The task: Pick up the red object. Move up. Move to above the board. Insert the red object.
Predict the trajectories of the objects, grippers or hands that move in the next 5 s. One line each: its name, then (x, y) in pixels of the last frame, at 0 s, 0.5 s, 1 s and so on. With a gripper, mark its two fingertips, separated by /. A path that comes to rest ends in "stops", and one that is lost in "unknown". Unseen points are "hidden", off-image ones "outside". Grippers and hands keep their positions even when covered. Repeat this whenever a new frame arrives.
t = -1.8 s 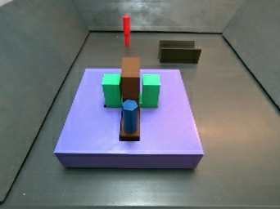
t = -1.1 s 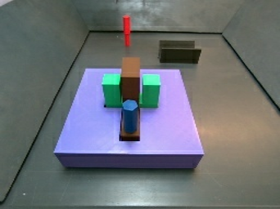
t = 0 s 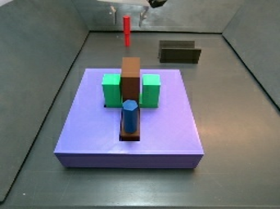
gripper: (139, 26)/(115, 23) (139, 29)/(116, 26) (135, 27)/(120, 26) (133, 28)/(122, 26) (134, 27)/(123, 26) (134, 25)/(123, 24) (133, 10)/(122, 9) outside outside outside outside

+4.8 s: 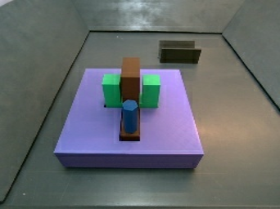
red stepped peg: hidden hidden hidden (128, 2) (134, 14) (137, 27) (138, 42) (133, 46) (133, 51) (135, 55) (135, 60)
gripper: outside outside outside outside outside (148, 25)/(129, 23) (147, 39)/(128, 37) (143, 43)/(124, 41) (142, 47)/(124, 45) (145, 51)/(127, 49) (143, 56)/(126, 54)

